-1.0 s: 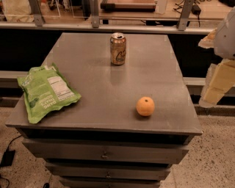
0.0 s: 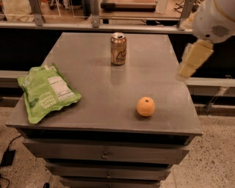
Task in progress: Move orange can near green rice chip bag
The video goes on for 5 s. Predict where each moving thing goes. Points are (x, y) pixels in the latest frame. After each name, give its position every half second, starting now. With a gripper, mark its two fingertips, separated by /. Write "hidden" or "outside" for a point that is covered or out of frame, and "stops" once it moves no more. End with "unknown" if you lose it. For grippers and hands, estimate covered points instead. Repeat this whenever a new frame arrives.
orange soda can: (118, 49) (118, 49) (118, 49) (118, 49) (118, 49) (118, 49) (118, 49) (118, 49) (117, 50) (113, 48) (105, 44)
robot gripper: (180, 78)/(181, 26) (157, 56)/(164, 10) (147, 53)/(154, 10) (139, 52)/(151, 13) (126, 47)/(146, 17) (118, 49)/(139, 22) (106, 52)/(127, 28) (106, 50)/(123, 30) (108, 44)/(111, 36) (104, 42)/(108, 34) (96, 37)/(100, 28)

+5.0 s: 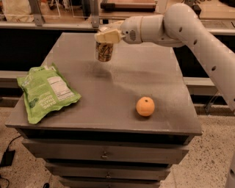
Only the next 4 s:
orange soda can: (105, 44) (91, 50) (80, 71) (76, 75) stops
robot gripper: (96, 37)/(100, 28) (80, 45)/(86, 33) (68, 66)/(74, 53) (63, 73)/(69, 58) (63, 73)/(69, 58) (65, 75)/(71, 56) (71, 80)/(76, 51) (81, 83)/(83, 45) (98, 81)/(95, 37)

